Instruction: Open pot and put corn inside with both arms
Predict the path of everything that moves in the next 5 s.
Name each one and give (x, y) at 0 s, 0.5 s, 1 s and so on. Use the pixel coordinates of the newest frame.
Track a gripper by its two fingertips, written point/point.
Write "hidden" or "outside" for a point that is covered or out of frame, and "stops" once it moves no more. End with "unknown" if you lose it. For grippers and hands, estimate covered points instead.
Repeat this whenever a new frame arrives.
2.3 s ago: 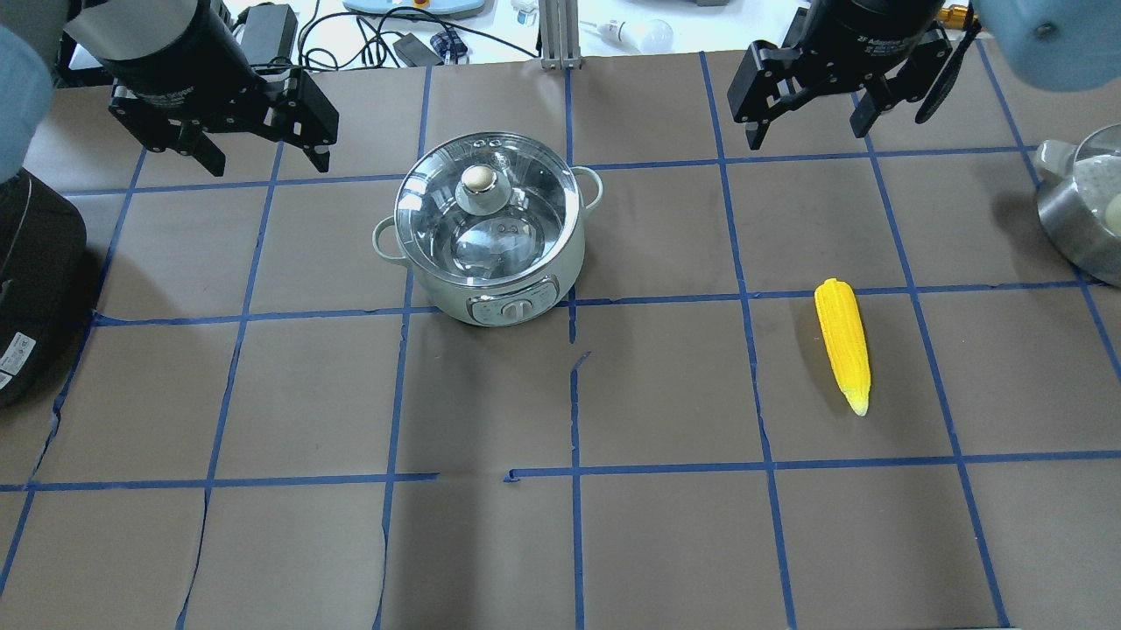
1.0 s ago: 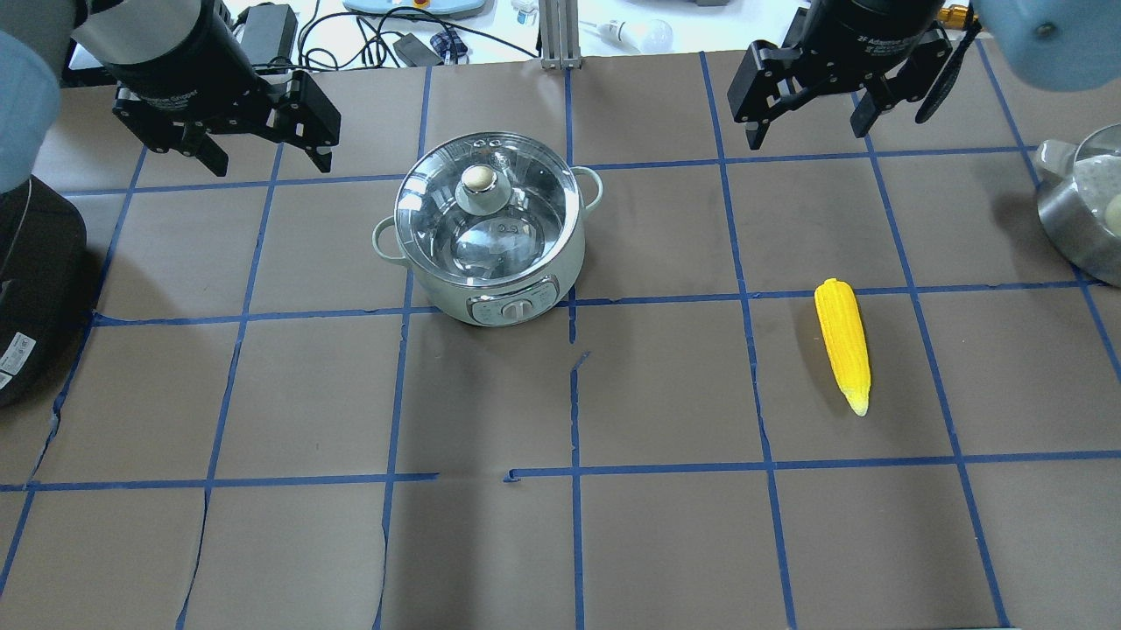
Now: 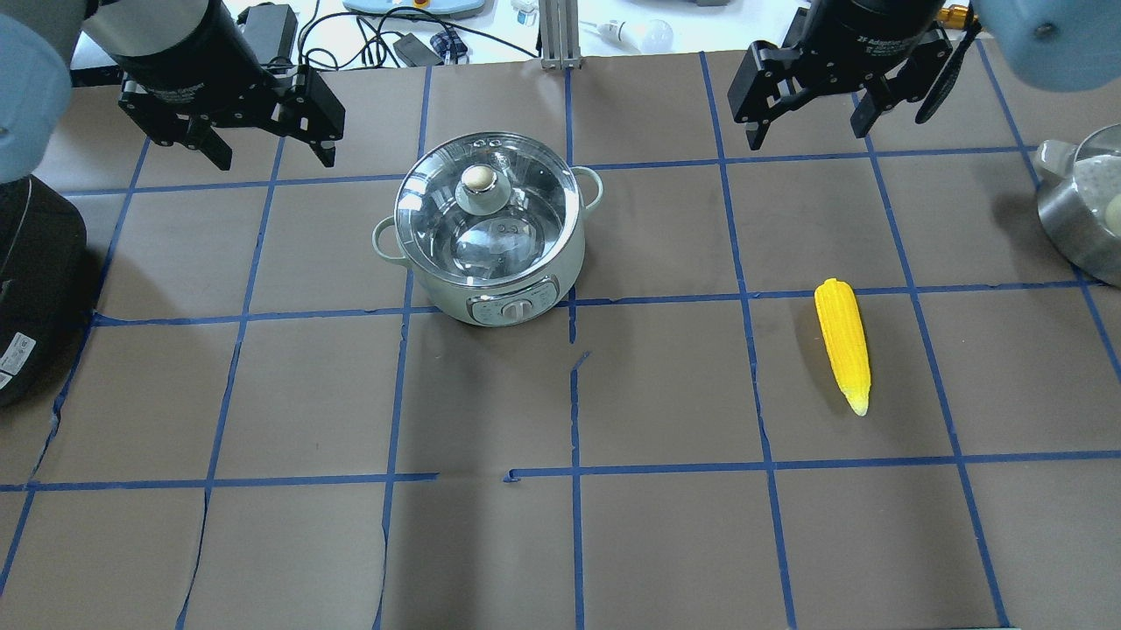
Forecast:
glass pot lid: (487, 207) (487, 207) (487, 207) (487, 207) (487, 207) (487, 207) (486, 203) (469, 198) (391, 191) (325, 224) (259, 256)
robot's left gripper: (234, 163)/(329, 159) (307, 133)/(397, 126) (395, 157)/(472, 151) (433, 178)/(502, 167) (446, 191)/(512, 179) (460, 193)/(510, 184) (467, 191)/(503, 185) (455, 180)/(493, 174) (360, 170)/(400, 168) (228, 212)/(264, 215) (192, 244)/(224, 247)

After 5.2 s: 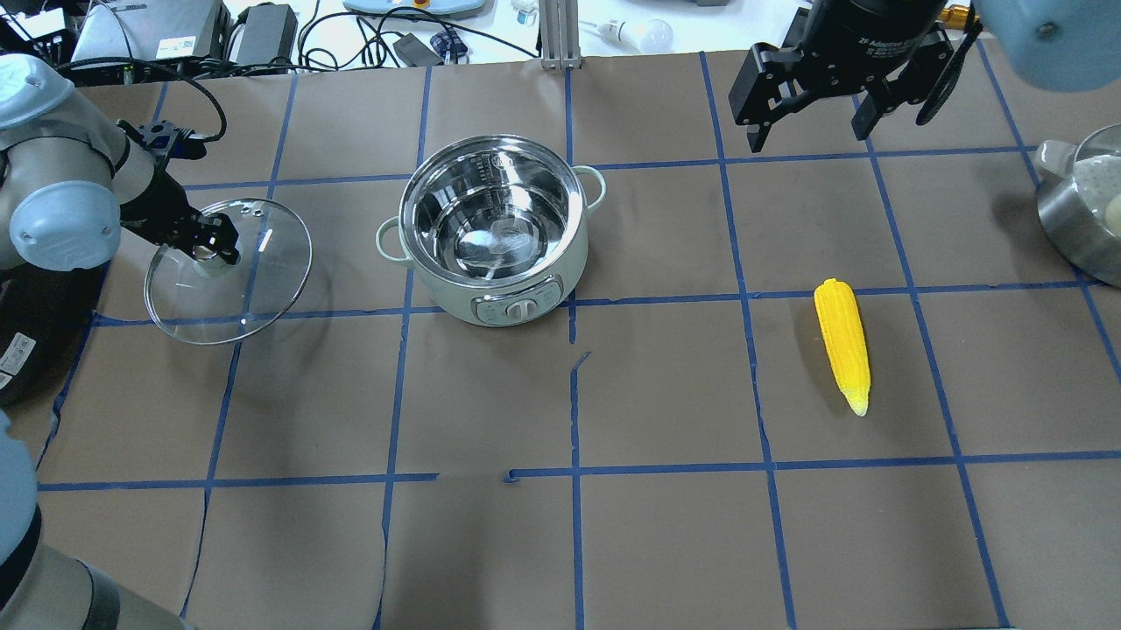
yellow corn cob: (844, 345) (844, 345) (844, 345) (844, 345) (844, 345) (844, 345) (844, 345) (844, 345) (844, 345) (852, 334) (837, 291)
robot's left gripper: (200, 253)/(231, 256) (206, 269)/(237, 270) (206, 275)/(237, 274) (201, 279)/(237, 277) (192, 276)/(239, 273) (177, 260)/(240, 254) (217, 207)/(301, 193) (260, 203)/(351, 192) (258, 213)/(350, 202) stops
robot's right gripper: (756, 144)/(852, 132) (754, 147)/(850, 135) (753, 162)/(842, 153) (824, 203)/(904, 199) (862, 253)/(935, 249) (876, 311)/(944, 311) (835, 308)/(900, 308) (805, 313)/(867, 307) (813, 319)/(860, 313) (825, 314)/(855, 310) (829, 265)/(860, 261)

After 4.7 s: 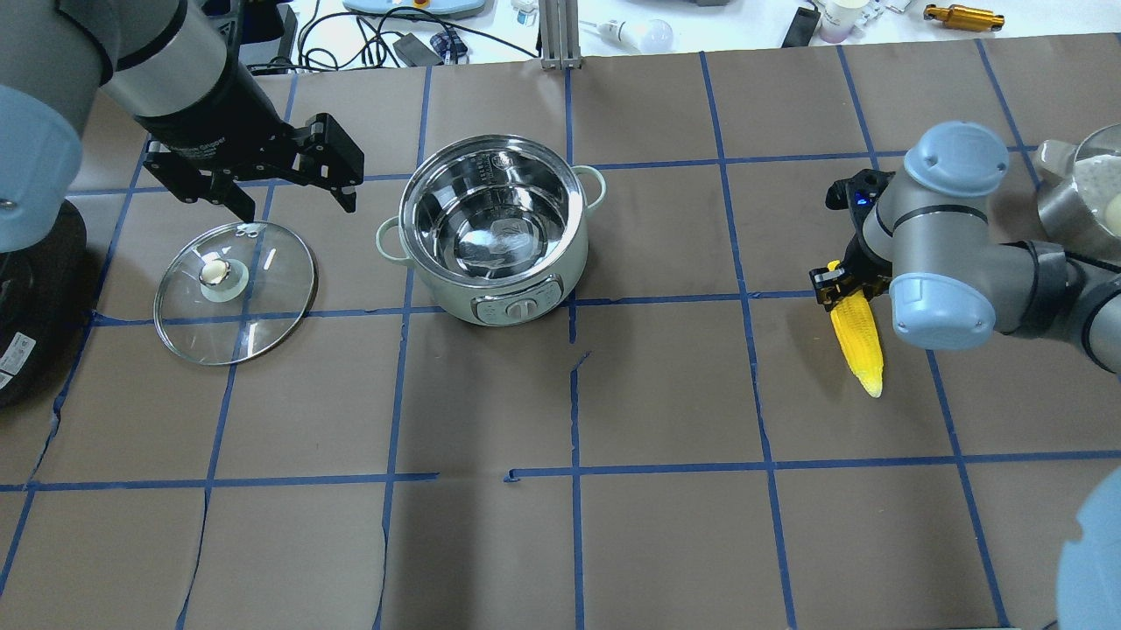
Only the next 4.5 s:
yellow corn cob: (855, 329) (827, 270) (697, 221) (568, 193) (505, 205) (492, 217) (501, 221) stops
robot's right gripper: (829, 302)/(859, 298) (811, 243)/(842, 239) (694, 185)/(722, 189) (556, 156)/(583, 164) (484, 173)/(510, 180) (477, 185)/(504, 191) (462, 168)/(528, 183) (544, 148)/(619, 162) (688, 152)/(779, 152) (761, 140)/(861, 135)

